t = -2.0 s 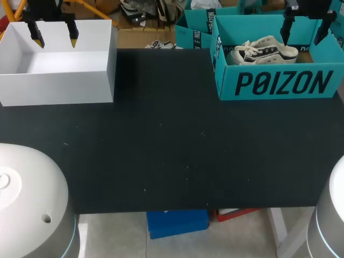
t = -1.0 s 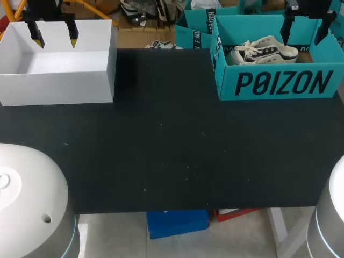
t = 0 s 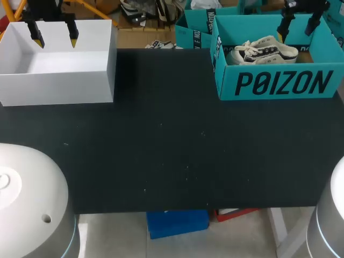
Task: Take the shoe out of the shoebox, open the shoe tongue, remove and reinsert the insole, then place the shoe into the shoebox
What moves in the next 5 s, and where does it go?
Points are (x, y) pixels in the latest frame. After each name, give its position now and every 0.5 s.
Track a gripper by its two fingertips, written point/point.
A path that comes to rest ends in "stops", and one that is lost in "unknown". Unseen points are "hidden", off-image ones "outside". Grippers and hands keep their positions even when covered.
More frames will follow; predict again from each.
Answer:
black and white canvas shoe: (268, 71) (268, 71) (268, 71) (268, 71) (268, 71) (268, 71) (268, 71) (268, 71) (269, 72) (274, 67) (279, 54)
robot's right gripper: (282, 41)/(304, 35) (290, 51)/(302, 36) (295, 54)/(294, 34) (292, 54)/(282, 35) (284, 51)/(277, 34) (277, 54)/(274, 47) (274, 62)/(271, 56) (267, 74)/(265, 69) (266, 75)/(266, 74) (271, 64)/(271, 64) (279, 45)/(279, 45)

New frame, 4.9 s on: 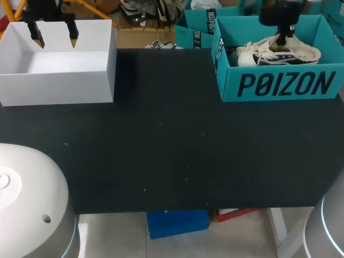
black and white canvas shoe: (278, 57) (282, 40) (267, 33) (233, 57) (191, 91) (173, 112) (162, 133) (159, 138) stops
robot's right gripper: (277, 49)/(277, 49) (280, 31)/(279, 31) (263, 25)/(263, 24) (229, 50)/(229, 49) (189, 83)/(189, 82) (171, 106)/(171, 105) (159, 127)/(159, 127) (158, 131)/(158, 127) (166, 118)/(165, 99) (167, 112)/(165, 89) (173, 113)/(171, 90)

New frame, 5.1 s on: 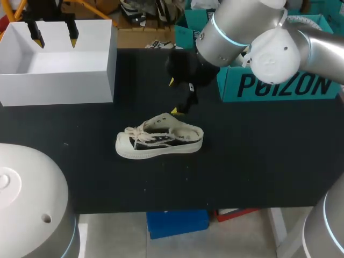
robot's right gripper: (173, 113)/(171, 90) (173, 113)/(171, 90) (173, 113)/(171, 90) (173, 113)/(171, 90) (183, 123)/(182, 101) (187, 137)/(187, 115) (186, 145)/(187, 124) (186, 148)/(187, 128) (188, 152)/(188, 131) (187, 151)/(187, 131) (186, 150)/(185, 132)

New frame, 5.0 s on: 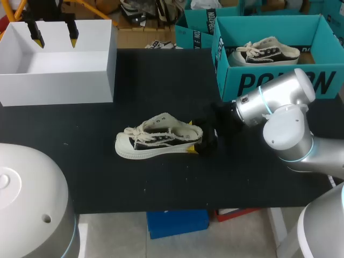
robot's left gripper: (44, 46)/(72, 46) (49, 51)/(78, 51) (83, 64)/(113, 67) (116, 89)/(145, 95) (141, 107)/(168, 114) (148, 117)/(174, 124) (150, 122)/(175, 129) (152, 124)/(177, 133) (160, 131)/(173, 135) (166, 129)/(166, 130) (162, 119)/(162, 119)

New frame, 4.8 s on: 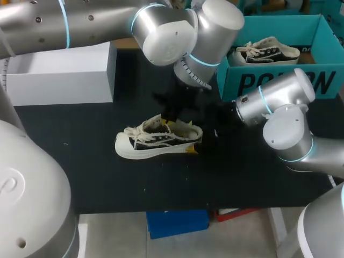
robot's left gripper: (164, 123)/(164, 124) (157, 114)/(157, 114) (146, 111)/(146, 111) (134, 110)/(135, 110) (128, 117)/(128, 117) (122, 122)/(124, 123) (113, 100)/(133, 106) (109, 79)/(121, 88) (136, 89)/(136, 89) (139, 90)/(139, 90) (144, 89)/(144, 89)

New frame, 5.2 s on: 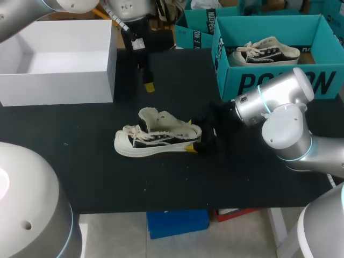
robot's left gripper: (153, 91)/(153, 91) (167, 107)/(167, 107) (169, 119)/(169, 119) (166, 129)/(166, 129) (166, 136)/(166, 136) (166, 143)/(166, 143) (169, 147)/(169, 147) (168, 146)/(168, 150) (167, 146)/(167, 150) (166, 143)/(166, 149) (162, 142)/(162, 147)

